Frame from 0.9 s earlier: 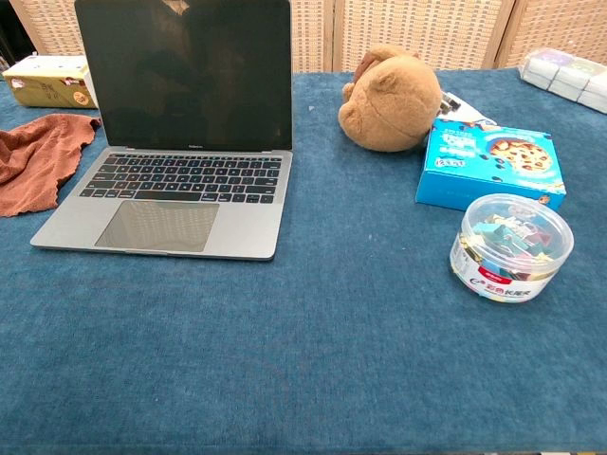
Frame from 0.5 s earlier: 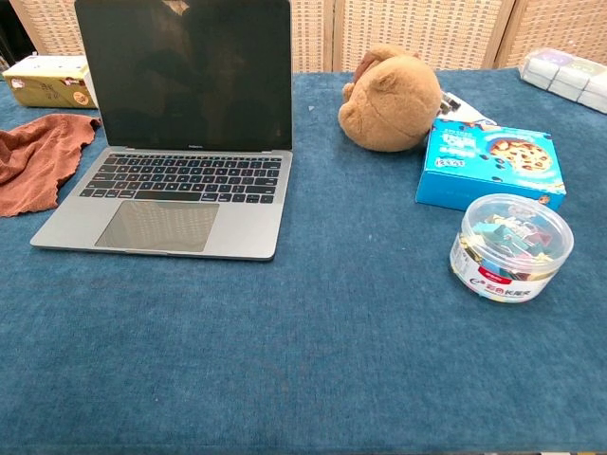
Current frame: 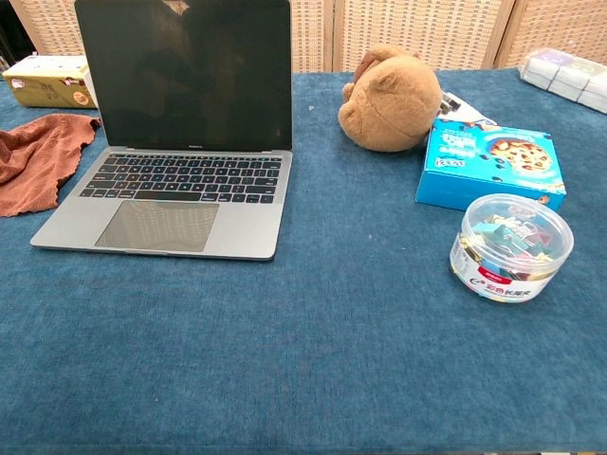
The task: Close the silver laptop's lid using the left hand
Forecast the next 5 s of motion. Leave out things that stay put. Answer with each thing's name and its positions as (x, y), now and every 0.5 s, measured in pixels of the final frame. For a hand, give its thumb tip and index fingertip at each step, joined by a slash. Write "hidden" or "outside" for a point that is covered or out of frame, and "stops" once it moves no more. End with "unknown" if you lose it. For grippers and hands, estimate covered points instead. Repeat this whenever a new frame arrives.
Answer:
black and white robot hand: outside outside outside outside (118, 5)/(125, 0) (140, 19)/(146, 0) (186, 26)/(185, 0) (191, 28)/(189, 0) (188, 17)/(186, 0) (185, 13)/(182, 0) (186, 12)/(181, 0)

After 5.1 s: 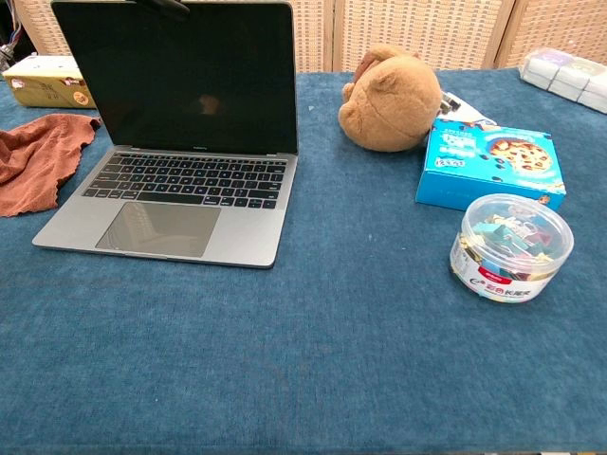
silver laptop: (176, 136) (172, 139) (168, 151) (164, 179) (166, 200) (168, 203) (171, 204) stops
black and white robot hand: (186, 12)/(181, 0) (183, 27)/(177, 14) (174, 51)/(170, 38) (157, 110)/(158, 94) (152, 163)/(157, 147) (146, 203)/(152, 189) (145, 231)/(150, 217) (142, 220)/(147, 203) (143, 119)/(149, 98) outside outside

